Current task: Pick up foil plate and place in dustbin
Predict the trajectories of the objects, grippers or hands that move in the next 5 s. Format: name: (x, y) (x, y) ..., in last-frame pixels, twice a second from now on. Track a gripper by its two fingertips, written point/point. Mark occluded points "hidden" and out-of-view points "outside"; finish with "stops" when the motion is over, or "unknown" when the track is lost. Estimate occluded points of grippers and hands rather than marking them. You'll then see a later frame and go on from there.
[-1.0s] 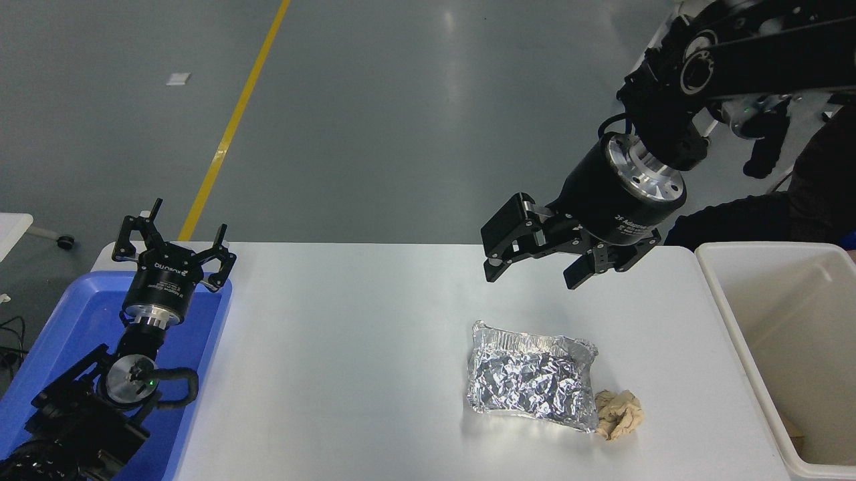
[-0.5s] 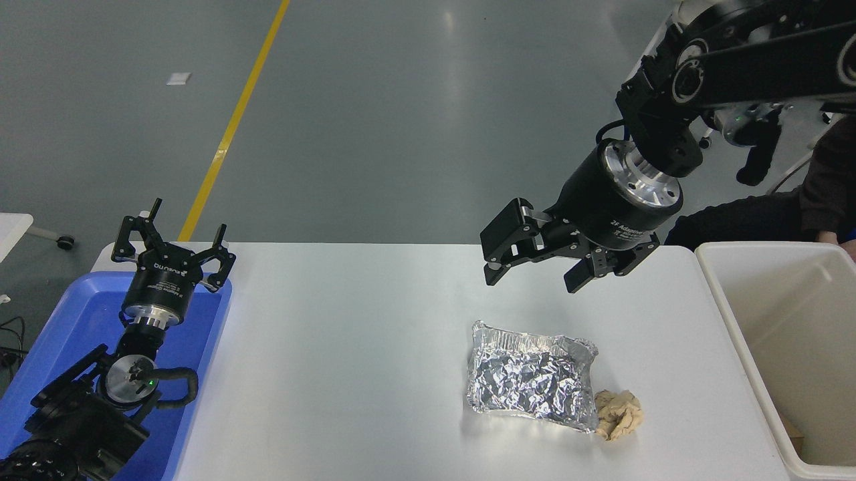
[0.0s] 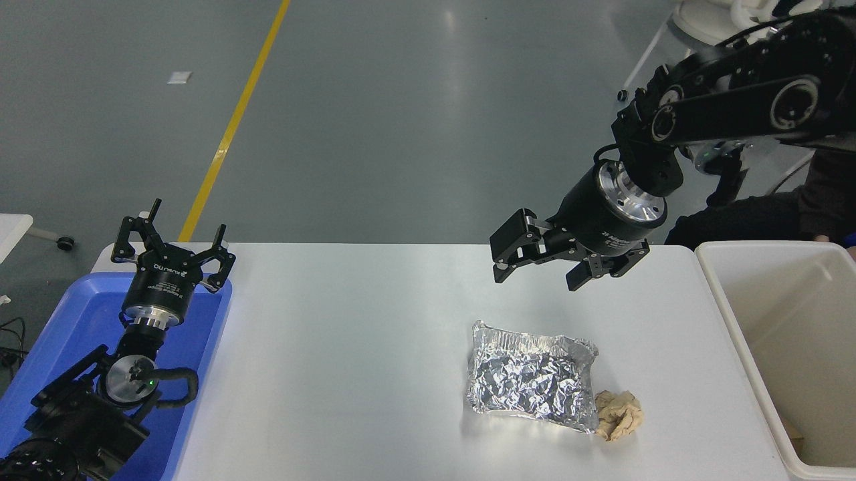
silver foil plate: (532, 377) (532, 377) (532, 377) (532, 377) (532, 377) (524, 380) (541, 337) (556, 276) (587, 243) (705, 221) (855, 223)
robot's right gripper: (506, 278)/(574, 286) (537, 302)/(595, 308) (578, 343)/(630, 350) (570, 363)/(620, 371) (577, 381)/(589, 382) (578, 383)/(578, 383) (594, 347)/(594, 347) (629, 255)/(629, 255) (664, 234)/(664, 234) outside outside

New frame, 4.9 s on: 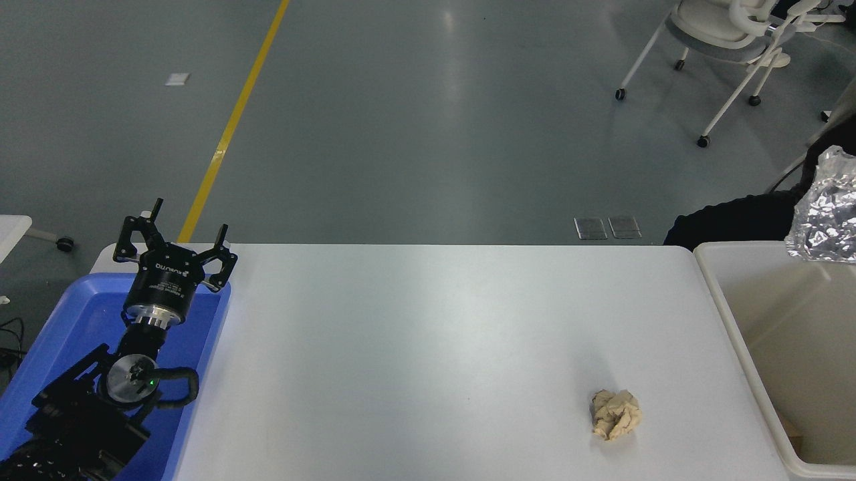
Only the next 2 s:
silver foil plate: (855, 214) (855, 263) (849, 321) hidden hidden
robot's right gripper: outside outside outside outside (719, 239)/(773, 270)

